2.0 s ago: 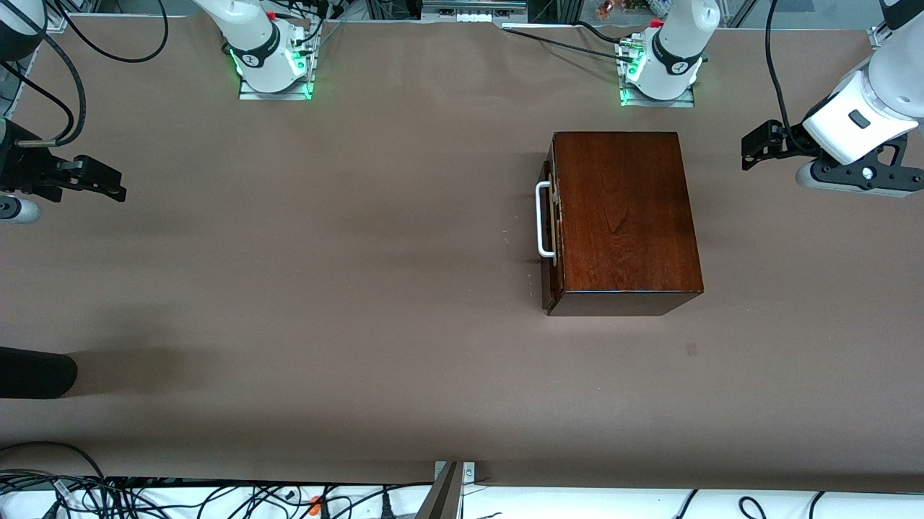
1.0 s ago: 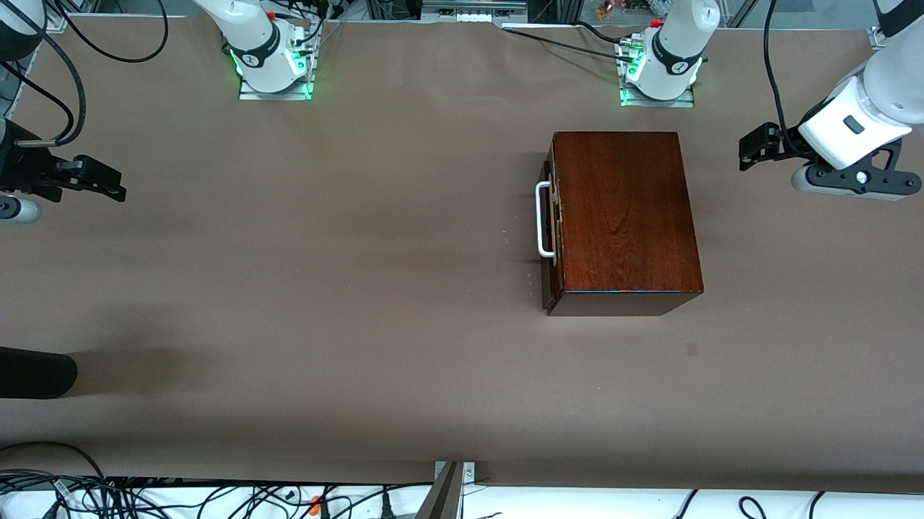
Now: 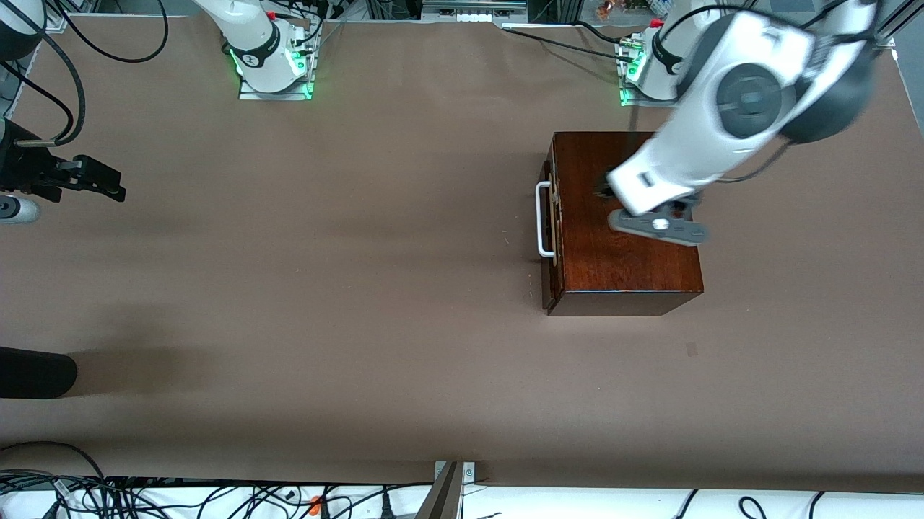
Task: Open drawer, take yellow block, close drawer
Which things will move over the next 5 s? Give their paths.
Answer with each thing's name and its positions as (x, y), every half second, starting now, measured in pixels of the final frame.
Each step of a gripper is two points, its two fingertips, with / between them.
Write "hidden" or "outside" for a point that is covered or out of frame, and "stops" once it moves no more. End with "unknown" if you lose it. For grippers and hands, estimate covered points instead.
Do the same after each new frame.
wooden drawer with white handle: (608, 221) (608, 221) (608, 221) (608, 221) (600, 221) (590, 221) (580, 221) (571, 221) (563, 221) stops
yellow block: hidden hidden hidden hidden hidden hidden (553, 203) (547, 203) (538, 203) stops
robot's left gripper: (603, 198)/(653, 209) (515, 202)/(561, 207) (505, 208)/(547, 212) (507, 214)/(547, 217) (499, 213)/(538, 215) (483, 214)/(522, 215) (472, 215)/(512, 216) (456, 213)/(495, 216) (451, 211)/(491, 215) (461, 197)/(503, 198) (531, 186)/(580, 188)

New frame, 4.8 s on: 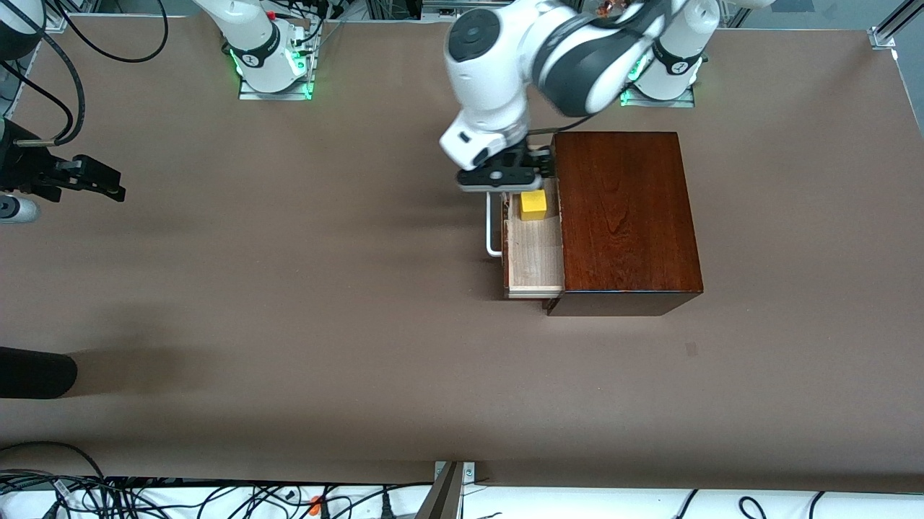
yellow block: (533, 203) (533, 203) (533, 203) (533, 203) (533, 203) (533, 203) (533, 203) (533, 203) (533, 203) (521, 202) (491, 200)
robot's left gripper: (494, 186)/(540, 185) (593, 193)/(647, 199) (680, 191)/(738, 201) (748, 191)/(802, 205) (756, 199)/(812, 205) (753, 187)/(810, 191) (753, 179)/(810, 183) stops
robot's right gripper: (62, 196)/(121, 196) (89, 196)/(143, 196) (187, 174)/(234, 191) (321, 136)/(352, 174) (455, 122)/(457, 168) (522, 137)/(522, 176) (525, 166)/(527, 203) (528, 171)/(531, 207) (528, 182)/(531, 216) (530, 191)/(532, 217) (528, 190)/(529, 211)

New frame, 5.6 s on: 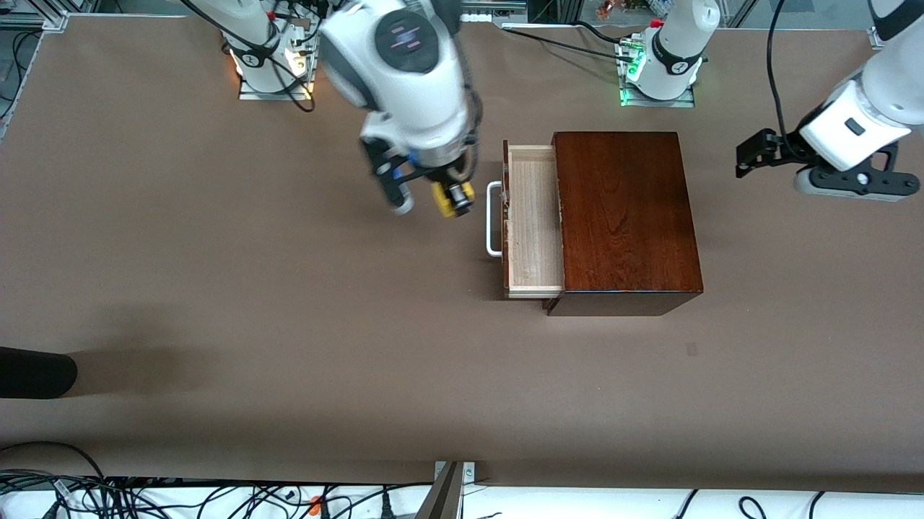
wooden drawer with white handle: (557, 221) (557, 221) (557, 221) (557, 221) (557, 221) (557, 221) (558, 221) (559, 221) (576, 221) (594, 221) (601, 221)
yellow block: (453, 198) (354, 202) (280, 210) (298, 225) (316, 228) (324, 226) stops
robot's left gripper: (740, 172)/(797, 178) (663, 149)/(715, 164) (571, 150)/(614, 175) (483, 158)/(511, 193) (477, 187)/(476, 227) (484, 202)/(477, 240) (479, 205)/(470, 241) (481, 203)/(471, 239) (503, 205)/(495, 242) (518, 209)/(512, 247) (523, 208)/(517, 247)
robot's right gripper: (445, 185)/(458, 209) (319, 199)/(343, 214) (266, 210)/(291, 213) (286, 228)/(309, 227) (308, 230)/(329, 230) (315, 227)/(339, 227) (302, 225)/(338, 224) (241, 215)/(280, 217) (155, 193)/(201, 197) (87, 168)/(142, 174) (79, 172)/(132, 179)

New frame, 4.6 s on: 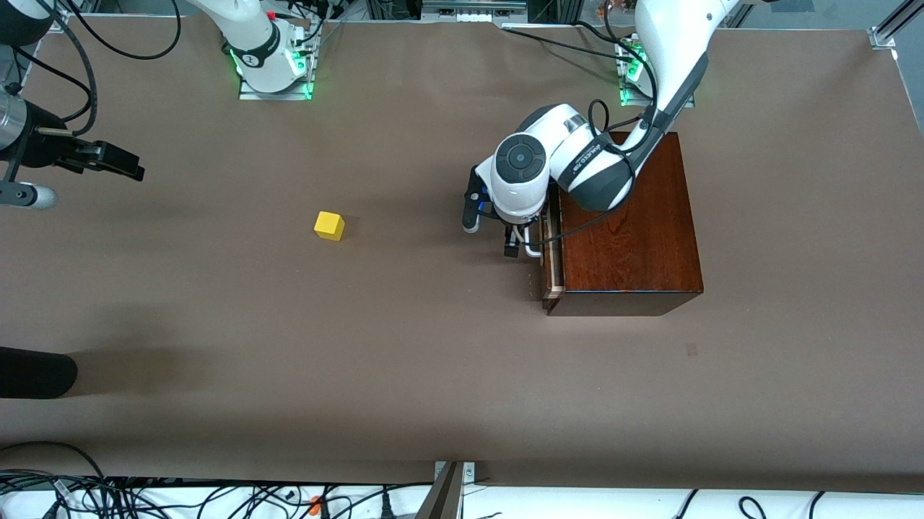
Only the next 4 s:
robot's left gripper: (519, 209)/(513, 247) (523, 207)/(518, 246) (528, 208)/(523, 247) (542, 189)/(544, 231) (602, 157)/(634, 197) (718, 168)/(771, 201) (776, 181)/(842, 188) (781, 181)/(843, 183) (775, 179)/(837, 182)

